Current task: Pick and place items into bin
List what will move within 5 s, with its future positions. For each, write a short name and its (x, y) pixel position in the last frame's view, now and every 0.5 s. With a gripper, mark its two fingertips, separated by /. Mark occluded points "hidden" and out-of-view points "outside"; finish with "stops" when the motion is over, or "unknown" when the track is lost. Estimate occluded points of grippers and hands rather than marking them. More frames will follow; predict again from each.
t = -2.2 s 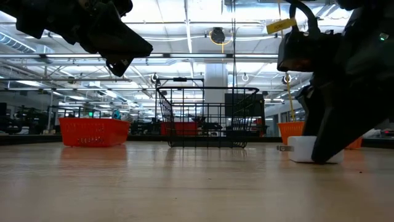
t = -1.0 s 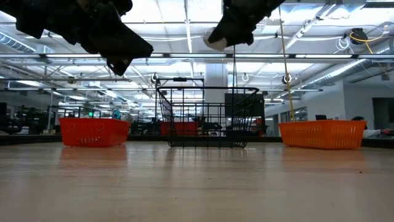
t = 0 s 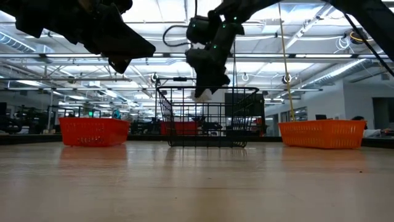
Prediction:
white power adapter: (201, 95) (202, 117) (200, 128) (199, 131) (198, 138) stops
robot's left gripper: (156, 51)/(154, 49) (155, 52)/(154, 49) (154, 52)/(153, 50) (154, 52)/(153, 50) (154, 52)/(153, 50) (145, 69)/(145, 66) (146, 74)/(145, 72) (158, 59)/(158, 57) (139, 61)/(137, 59) (145, 51)/(143, 49) (145, 51)/(144, 49)
robot's right gripper: (198, 96)/(203, 100) (197, 120)/(203, 123) (195, 129)/(202, 132) (196, 129)/(202, 132) (196, 127)/(201, 129) (189, 81)/(192, 86) (195, 52)/(194, 62) (188, 24)/(180, 47) (219, 44)/(205, 67) (264, 12)/(263, 12) (285, 41)/(285, 41)

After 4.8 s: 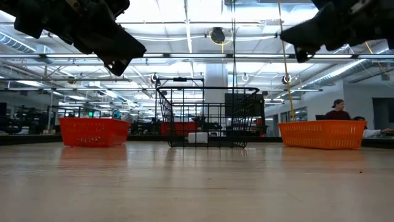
robot's left gripper: (146, 51)/(144, 48) (145, 52)/(143, 49) (142, 58)/(140, 55) (141, 61)/(139, 58) (117, 77)/(114, 75) outside (105, 22)/(100, 19) (14, 32)/(4, 29) (16, 64)/(7, 62) outside (87, 74)/(77, 73)
robot's right gripper: (279, 32)/(279, 32) (289, 50)/(289, 50) (294, 57)/(294, 57) (299, 61)/(299, 61) stops

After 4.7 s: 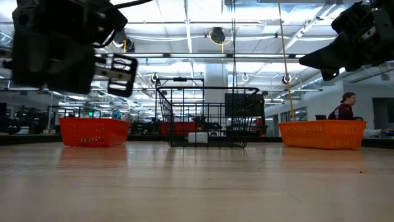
robot's left gripper: (32, 75)/(19, 73) (97, 73)/(87, 72) (72, 67)/(61, 65) outside outside outside outside outside outside outside outside

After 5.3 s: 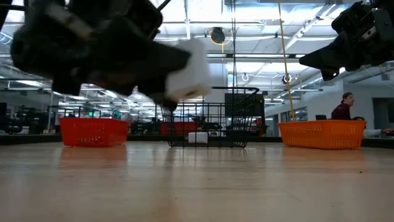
white power adapter: (188, 70) (210, 53) (206, 33) (194, 44) (200, 60) (207, 84) (206, 107) (203, 123) (206, 132) (209, 134) (212, 135)
robot's left gripper: (193, 71)/(179, 59) (221, 67)/(219, 59) (212, 25)/(213, 17) (197, 41)/(200, 37) (200, 57)/(204, 53) (209, 83)/(212, 79) (212, 113)/(215, 110) (207, 124)/(210, 121) (204, 127)/(209, 123) (206, 126)/(213, 121) (204, 87)/(208, 79)

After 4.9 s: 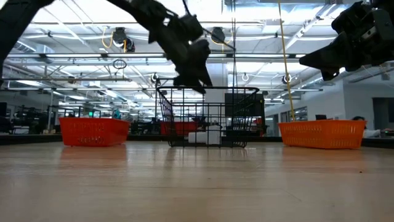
robot's left gripper: (206, 98)/(211, 91) (200, 79)/(201, 72) (176, 59)/(176, 59) (139, 61)/(138, 60) (112, 44)/(111, 43) (98, 43)/(98, 43) (96, 53)/(95, 53) stops

